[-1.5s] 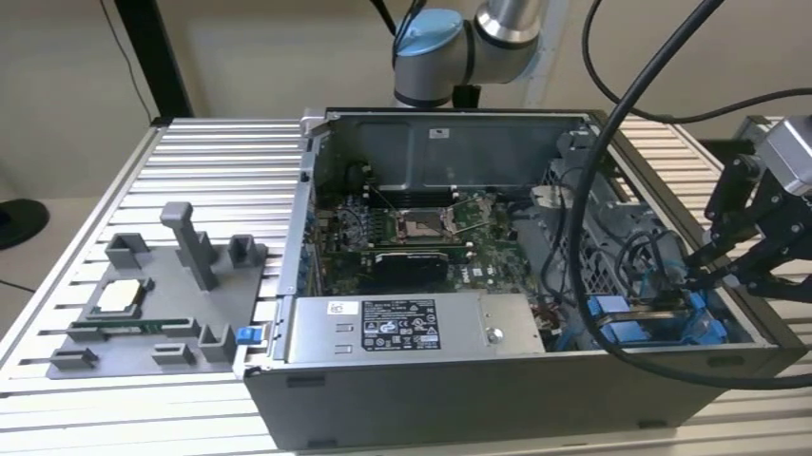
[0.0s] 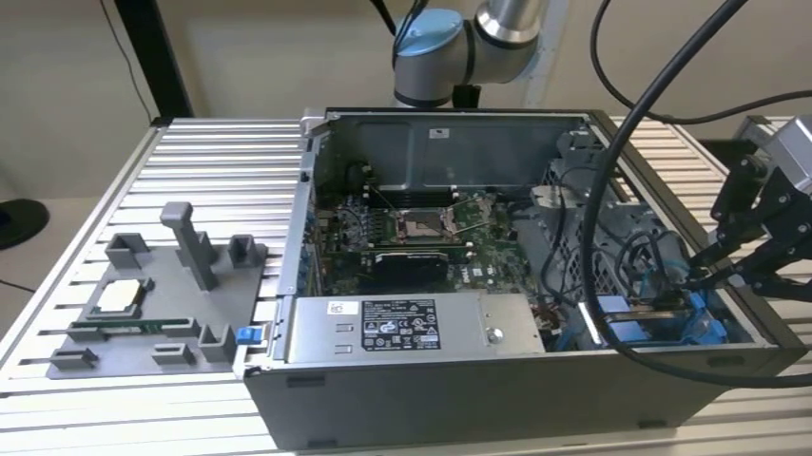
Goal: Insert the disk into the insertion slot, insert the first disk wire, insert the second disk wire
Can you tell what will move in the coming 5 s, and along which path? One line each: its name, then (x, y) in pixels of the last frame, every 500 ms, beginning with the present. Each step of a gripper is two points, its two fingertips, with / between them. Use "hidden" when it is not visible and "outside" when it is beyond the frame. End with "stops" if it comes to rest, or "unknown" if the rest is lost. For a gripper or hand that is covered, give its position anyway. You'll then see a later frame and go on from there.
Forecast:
gripper: (694, 226)/(738, 309) (693, 226)/(736, 309) (693, 226)/(735, 309) (693, 226)/(735, 309) (693, 225)/(734, 308) (693, 225)/(733, 308) (693, 225)/(733, 308) (692, 225)/(732, 308) (692, 225)/(731, 308) (699, 269)/(699, 269) (692, 223)/(731, 306)

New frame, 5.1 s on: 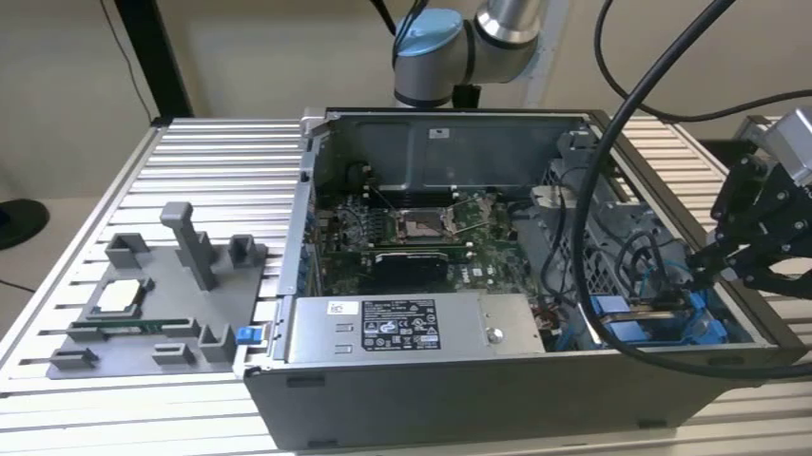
gripper: (692, 223)/(731, 306) (693, 224)/(732, 308) (695, 227)/(735, 312) (697, 229)/(737, 315) (695, 231)/(735, 316) (695, 233)/(736, 318) stops

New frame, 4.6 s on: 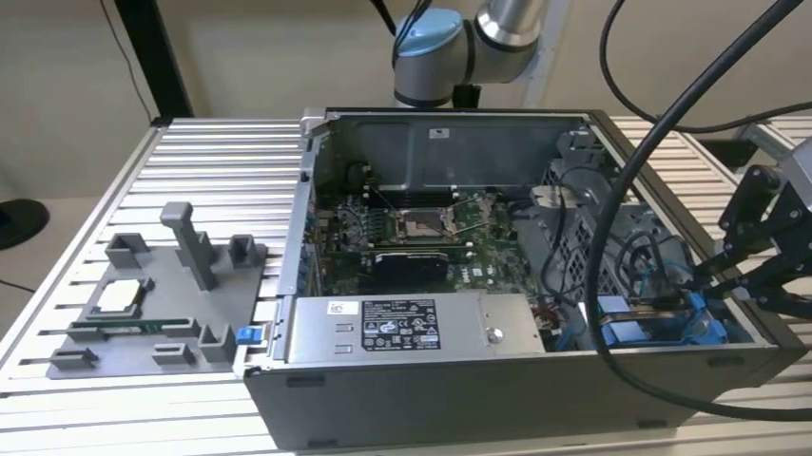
black disk cable with connector: (655, 257) (655, 257) (655, 257) (655, 260) (656, 261) (656, 261) (655, 259) (653, 256) (650, 252) (645, 248) (642, 244)
gripper: (700, 233)/(741, 320) (700, 234)/(740, 321) (699, 233)/(739, 320) (699, 233)/(739, 320) (706, 280)/(706, 280) (706, 280)/(706, 280) (706, 278)/(706, 278) (699, 273)/(699, 273) (693, 267)/(693, 267) (688, 259)/(688, 259) (681, 253)/(681, 253)

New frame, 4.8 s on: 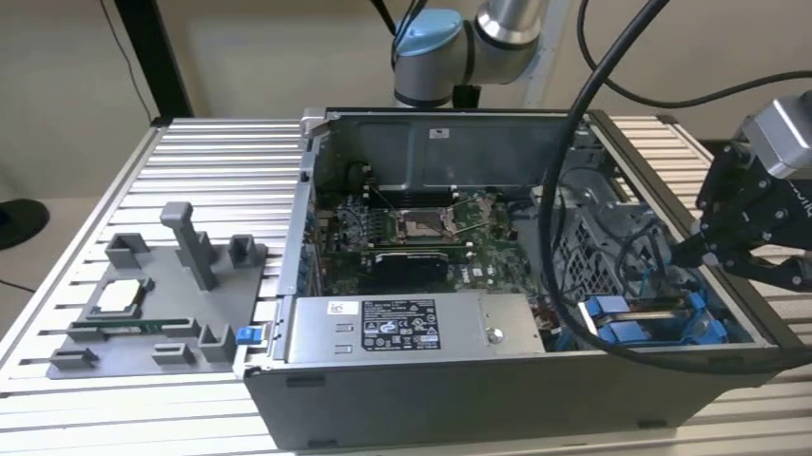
black disk cable with connector: (643, 246) (639, 243) (635, 240) (631, 239) (628, 238) (626, 238) (625, 238) (623, 238) (623, 242) (626, 249) (631, 254)
gripper: (684, 256)/(684, 256) (677, 251)/(677, 251) (669, 249)/(669, 249) (662, 248)/(662, 248) (655, 248)/(655, 248) (649, 248)/(649, 248) (645, 249)/(645, 249) (644, 251)/(644, 251) (644, 257)/(644, 257) (643, 266)/(643, 266) (649, 282)/(649, 282)

